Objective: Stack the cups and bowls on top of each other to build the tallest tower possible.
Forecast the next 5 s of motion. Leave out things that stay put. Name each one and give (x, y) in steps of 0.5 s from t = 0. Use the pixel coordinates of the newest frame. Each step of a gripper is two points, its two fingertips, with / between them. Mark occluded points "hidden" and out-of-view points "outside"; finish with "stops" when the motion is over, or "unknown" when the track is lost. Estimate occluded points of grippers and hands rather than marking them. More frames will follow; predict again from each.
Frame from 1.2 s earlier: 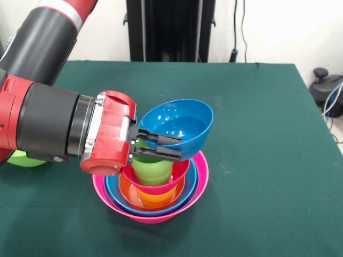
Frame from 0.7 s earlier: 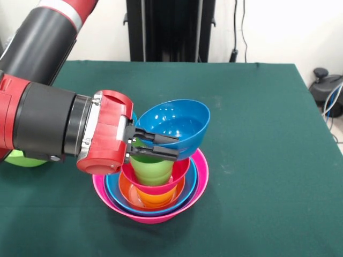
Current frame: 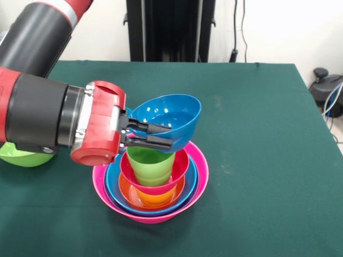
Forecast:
small blue bowl: (166, 123) (160, 118) (158, 118) (154, 119) (149, 123) (148, 125) (150, 126) (154, 126) (158, 133) (163, 137) (166, 139)
green cup: (152, 161) (152, 161) (152, 161) (152, 161) (152, 161) (152, 161) (152, 161) (152, 161) (152, 161) (153, 162) (160, 163)
gripper: (172, 133)/(172, 133) (164, 127)/(164, 127) (163, 126)/(163, 126) (160, 127)/(160, 127) (150, 130)/(150, 130) (149, 135)/(149, 135) (152, 134)/(152, 134) (156, 133)/(156, 133) (160, 141)/(160, 141) (166, 149)/(166, 149) (171, 152)/(171, 152)

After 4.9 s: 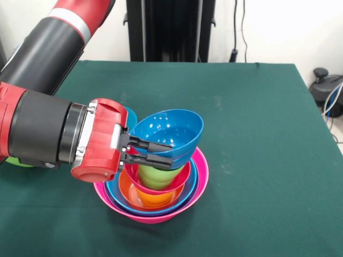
small blue bowl: (167, 139) (164, 139) (151, 135) (138, 131) (138, 132) (137, 131) (140, 126) (140, 126) (149, 122) (161, 119) (165, 118)
green cup: (160, 163) (160, 163) (158, 163) (161, 162) (162, 161) (161, 162) (161, 162) (161, 162) (164, 161) (170, 162) (171, 163)
gripper: (171, 152)/(171, 152) (167, 151)/(167, 151) (153, 147)/(153, 147) (135, 137)/(135, 137) (138, 141)/(138, 141) (138, 139)/(138, 139) (141, 134)/(141, 134) (139, 134)/(139, 134) (151, 131)/(151, 131) (166, 126)/(166, 126) (169, 125)/(169, 125)

